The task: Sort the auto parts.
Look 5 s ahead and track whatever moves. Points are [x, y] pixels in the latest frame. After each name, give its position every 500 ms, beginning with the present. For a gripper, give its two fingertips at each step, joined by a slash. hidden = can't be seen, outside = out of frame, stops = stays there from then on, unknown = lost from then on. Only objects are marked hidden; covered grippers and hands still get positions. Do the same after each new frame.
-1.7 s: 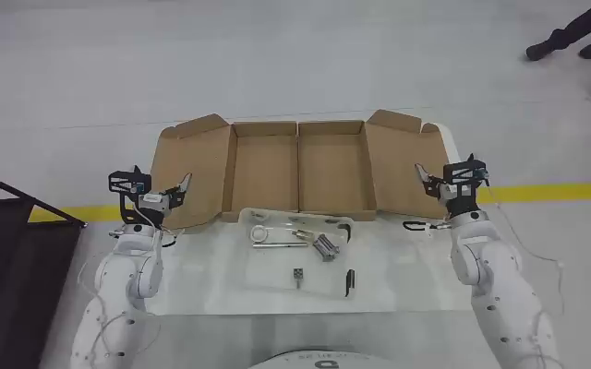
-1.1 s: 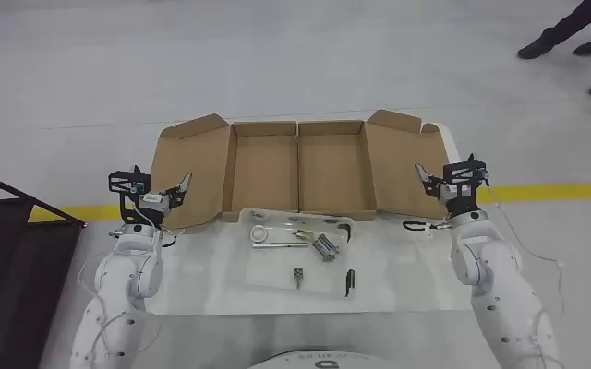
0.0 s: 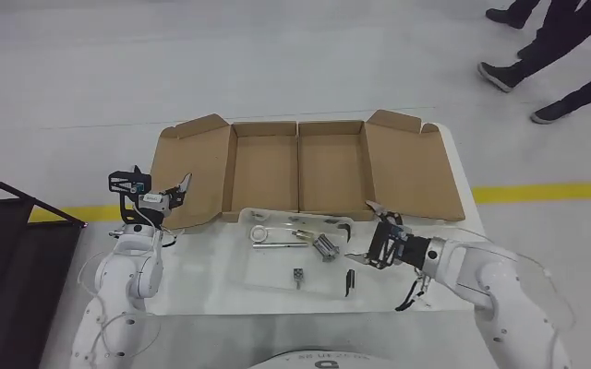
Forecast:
chunky metal block part: [326, 247] [326, 247] [326, 247] [326, 247] [325, 246] [324, 245] [333, 190] [324, 147] [327, 147] [334, 152] [339, 161]
robot's right gripper: [344, 261]/[366, 201] [320, 277]/[328, 220] [316, 273]/[323, 225] [317, 270]/[324, 229] [315, 259]/[318, 239] [318, 263]/[322, 238] [323, 198]/[331, 177] [309, 156]/[322, 145] [312, 155]/[327, 149] [317, 153]/[333, 148] [325, 171]/[341, 165]

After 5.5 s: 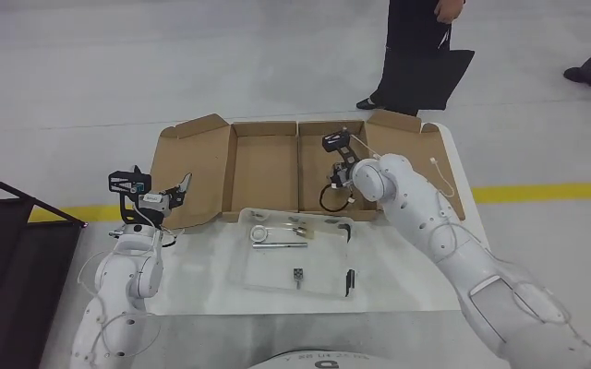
robot's left gripper: [132, 168]/[192, 175] [132, 168]/[193, 175] [132, 168]/[193, 175] [132, 168]/[192, 175] [144, 159]/[204, 173] [166, 162]/[223, 186] [241, 195]/[273, 242] [252, 211]/[274, 253] [248, 208]/[274, 258] [248, 208]/[274, 258] [258, 220]/[270, 267]
robot's right gripper: [326, 177]/[341, 170] [311, 183]/[348, 162] [331, 214]/[342, 172] [332, 217]/[342, 174] [335, 238]/[342, 183] stops

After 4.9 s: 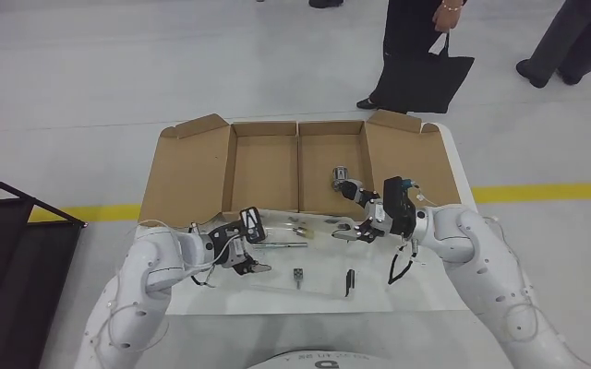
long silver rod: [280, 245] [280, 245] [280, 245] [280, 245] [280, 245] [280, 244] [281, 243] [284, 254] [281, 248] [274, 232] [271, 228]
robot's left gripper: [255, 219]/[270, 271] [269, 235]/[272, 261] [272, 233]/[274, 259] [278, 238]/[279, 260] [280, 239]/[281, 259] [280, 244]/[280, 245] [282, 241]/[282, 242] [284, 253]/[284, 254] [282, 249]/[282, 250] [271, 228]/[271, 229] [271, 228]/[271, 229]

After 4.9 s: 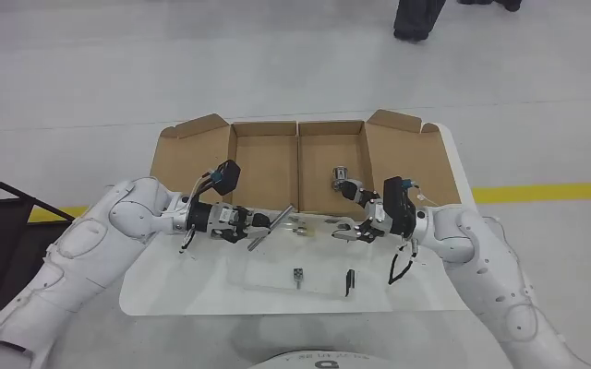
long silver rod: [271, 228] [271, 228] [267, 193] [252, 167] [237, 141] [224, 121] [224, 121] [224, 121] [224, 113] [252, 131] [260, 149]
robot's left gripper: [271, 228]/[271, 229] [271, 228]/[271, 229] [268, 194]/[268, 195] [251, 150]/[251, 150] [226, 122]/[225, 122] [226, 123]/[225, 123] [226, 123]/[225, 123] [226, 123]/[225, 122] [226, 115]/[225, 115] [252, 132]/[252, 132] [261, 149]/[262, 149]

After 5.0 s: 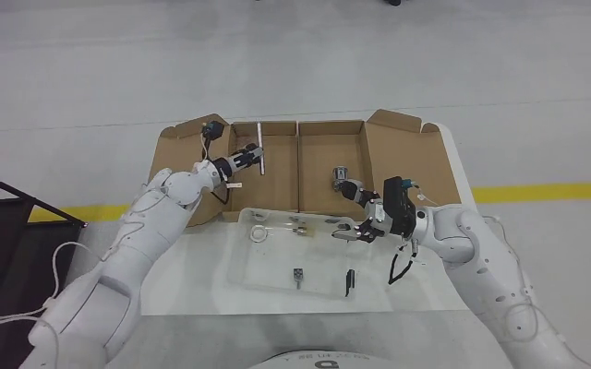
long silver rod: [260, 149] [271, 161] [286, 163] [295, 161] stops
robot's left gripper: [261, 149]/[262, 149] [261, 162]/[270, 160] [260, 147]/[277, 146] [264, 148]/[279, 148] [269, 154]/[280, 164] [268, 158]/[279, 169] [268, 158]/[279, 169] [220, 129]/[226, 131] stops
robot's right gripper: [334, 238]/[342, 183] [334, 238]/[342, 183] [334, 238]/[342, 183] [334, 238]/[342, 183] [334, 238]/[342, 183] [334, 238]/[342, 183] [334, 238]/[342, 183] [300, 260]/[309, 201] [298, 265]/[305, 205] [303, 278]/[304, 220] [307, 287]/[304, 236]

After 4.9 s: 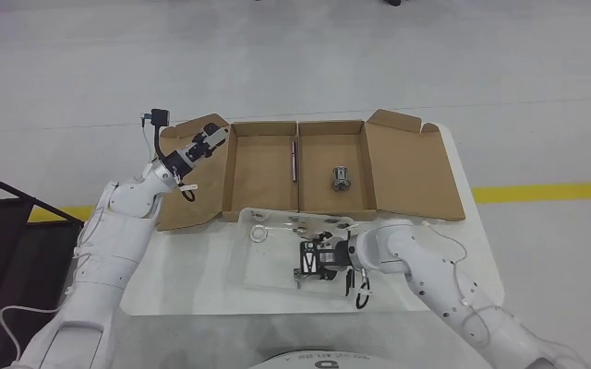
small square-headed metal part: [298, 277] [298, 277] [295, 277] [288, 280] [287, 279] [283, 278] [279, 273] [277, 259] [296, 240] [306, 215] [324, 178]
robot's right gripper: [306, 285]/[304, 234] [306, 287]/[302, 241] [298, 277]/[295, 251] [298, 289]/[294, 258] [290, 289]/[286, 260] [286, 289]/[282, 262] [285, 275]/[284, 269] [279, 258]/[279, 257] [299, 239]/[299, 237] [307, 214]/[308, 212] [325, 178]/[325, 177]

